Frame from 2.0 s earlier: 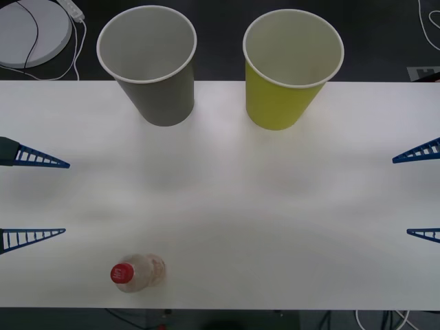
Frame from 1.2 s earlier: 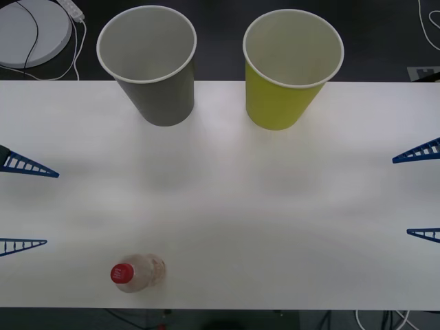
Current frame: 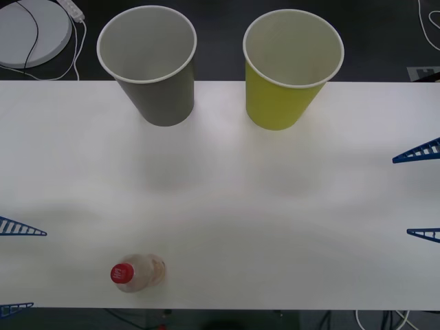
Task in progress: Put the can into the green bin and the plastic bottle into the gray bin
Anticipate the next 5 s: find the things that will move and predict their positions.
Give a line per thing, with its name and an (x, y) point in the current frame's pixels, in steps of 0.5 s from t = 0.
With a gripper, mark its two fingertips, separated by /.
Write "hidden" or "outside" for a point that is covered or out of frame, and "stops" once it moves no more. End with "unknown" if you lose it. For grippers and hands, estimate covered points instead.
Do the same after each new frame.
plastic bottle with red cap: (140, 273) (140, 273) (140, 273) (140, 273) (140, 273) (140, 273) (140, 273) (140, 275) (139, 274) (131, 268) (108, 250)
robot's left gripper: (33, 303)/(47, 239) (61, 307)/(70, 246) (84, 311)/(93, 250) (105, 305)/(110, 246) (122, 306)/(125, 247) (138, 304)/(139, 246) (152, 303)/(152, 245) (155, 294)/(155, 255) (155, 282)/(155, 267) (147, 275)/(148, 260) (126, 255)/(126, 239)

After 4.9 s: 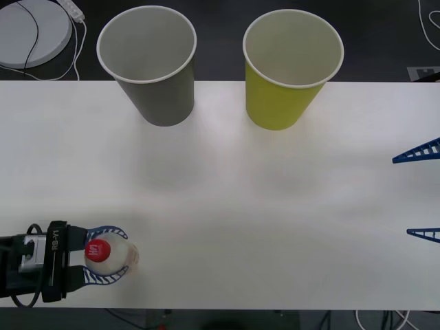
plastic bottle with red cap: (111, 254) (89, 224) (71, 189) (51, 162) (35, 141) (31, 118) (25, 97) (18, 77) (12, 56) (35, 39) (62, 25)
robot's left gripper: (129, 258)/(129, 243) (108, 223)/(106, 209) (92, 183)/(87, 171) (72, 154)/(65, 144) (58, 133)/(50, 123) (57, 111)/(48, 103) (45, 93)/(36, 84) (37, 69)/(29, 61) (40, 49)/(32, 40) (67, 28)/(60, 19) (97, 15)/(91, 6)

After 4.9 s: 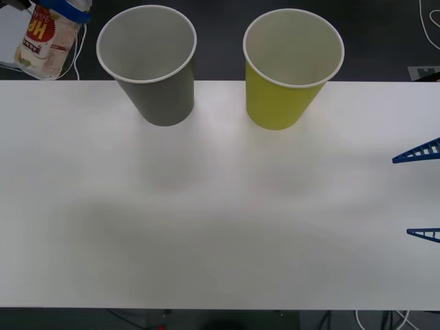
plastic bottle with red cap: (55, 27) (80, 17) (105, 7) (123, 2) (157, 43) (150, 83) stops
robot's left gripper: (90, 18)/(84, 9) (117, 5)/outside outside outside outside outside (173, 3)/outside (144, 28)/outside (105, 62)/(89, 25) (82, 103)/(72, 61) (69, 139)/(65, 92)

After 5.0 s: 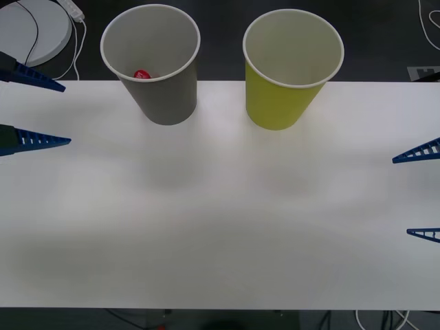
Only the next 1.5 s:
robot's left gripper: (69, 139)/(65, 92) (73, 179)/(73, 128) (79, 209)/(82, 154) (84, 217)/(89, 159)

